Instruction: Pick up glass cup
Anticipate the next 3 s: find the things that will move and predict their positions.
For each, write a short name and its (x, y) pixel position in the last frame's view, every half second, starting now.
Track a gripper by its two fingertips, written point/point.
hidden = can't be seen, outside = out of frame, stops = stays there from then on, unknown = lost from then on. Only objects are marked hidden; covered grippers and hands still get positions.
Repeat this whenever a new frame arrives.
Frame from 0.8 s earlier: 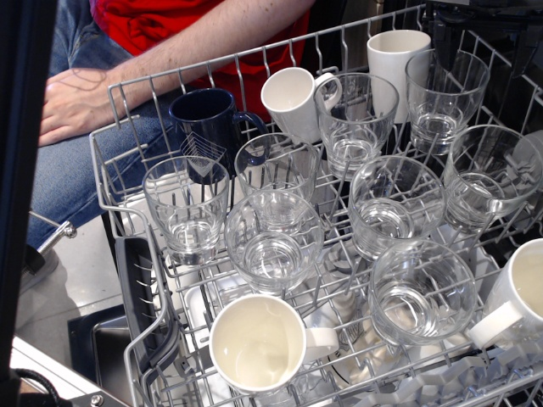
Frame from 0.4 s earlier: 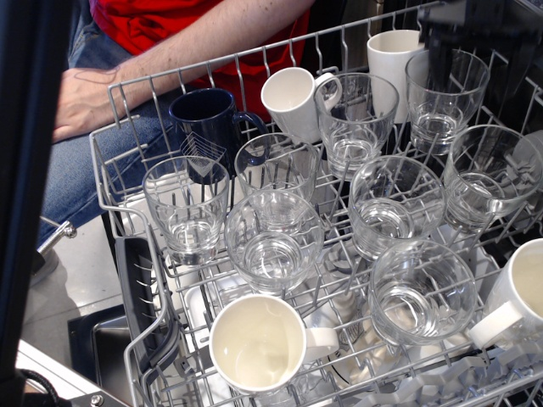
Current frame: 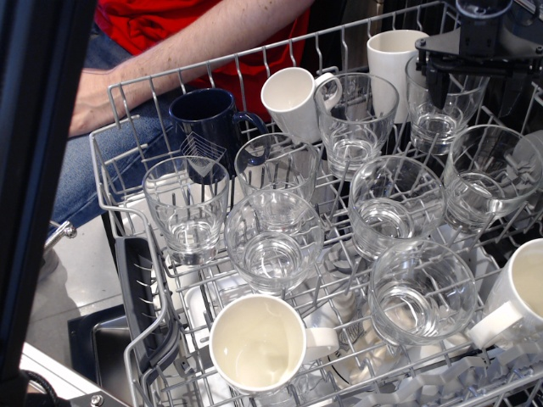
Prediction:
clear glass cup: (487, 178) (487, 178) (487, 178) (487, 178) (490, 176) (492, 173) (489, 154)
black robot gripper: (439, 108)/(504, 115) (432, 132)/(494, 137) (438, 153)/(496, 161) (430, 164)/(486, 170) (438, 171)/(471, 172) (445, 167)/(462, 167) (442, 143)/(454, 142)

